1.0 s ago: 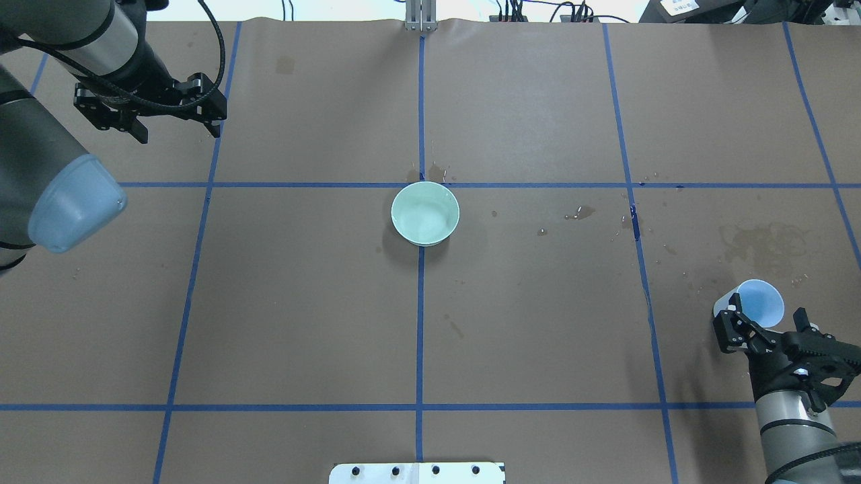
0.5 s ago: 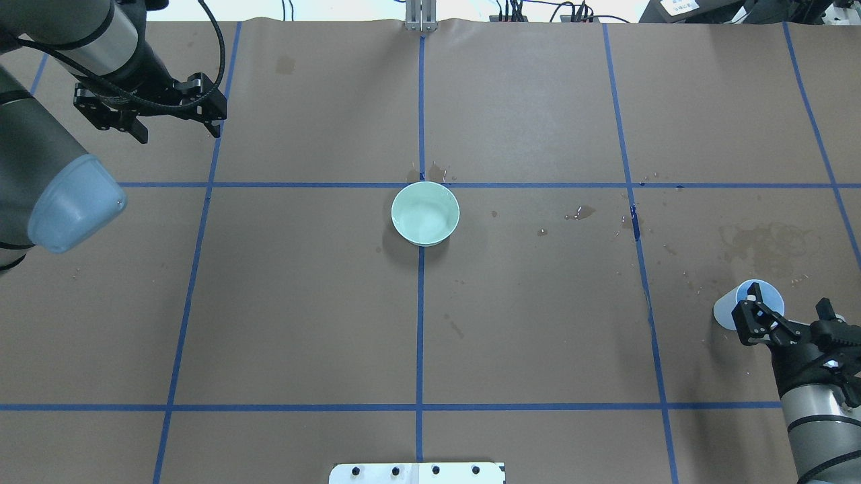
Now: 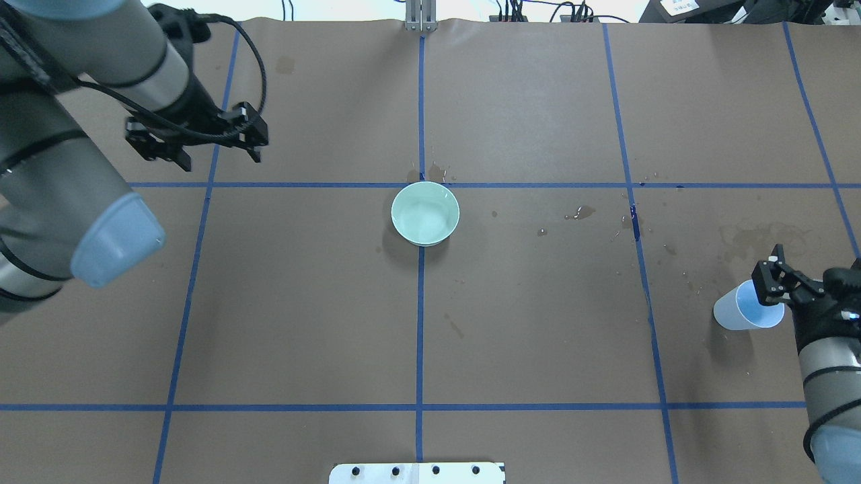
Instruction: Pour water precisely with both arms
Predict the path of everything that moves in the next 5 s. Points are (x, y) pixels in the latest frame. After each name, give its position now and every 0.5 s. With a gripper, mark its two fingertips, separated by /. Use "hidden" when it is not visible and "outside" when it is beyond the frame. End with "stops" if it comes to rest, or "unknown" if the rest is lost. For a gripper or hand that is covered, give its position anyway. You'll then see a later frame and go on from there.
pale green bowl: (425, 214) (425, 214) (425, 214) (425, 214) (425, 214) (426, 214) (433, 207) (416, 191) (287, 200) (180, 231) (126, 261)
robot's left gripper: (196, 166)/(259, 158) (268, 192)/(324, 179) (342, 196)/(392, 180) (366, 204)/(413, 190) (374, 215)/(418, 202) (384, 221)/(414, 212) (404, 217)/(405, 217) (395, 189)/(396, 189) (272, 182)/(273, 182) (136, 242)/(137, 242) (96, 263)/(97, 263)
robot's right gripper: (779, 248)/(854, 260) (777, 200)/(857, 206) (778, 153)/(860, 146) (783, 138)/(858, 123) (793, 132)/(860, 116) (792, 128)/(855, 112) (809, 122)/outside (854, 119)/outside outside outside outside

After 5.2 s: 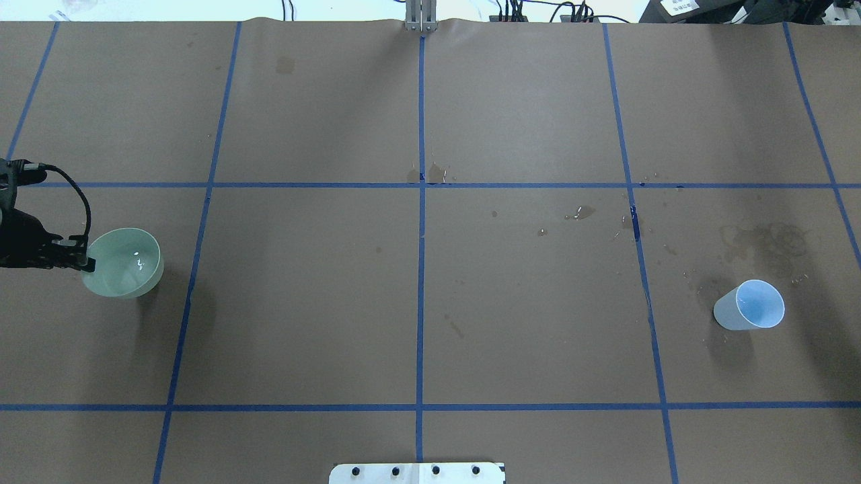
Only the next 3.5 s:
robot's left gripper: (93, 265)/(94, 265) (87, 267)/(88, 267) (77, 266)/(87, 265) (38, 248)/(85, 246) outside/(32, 210) outside outside outside

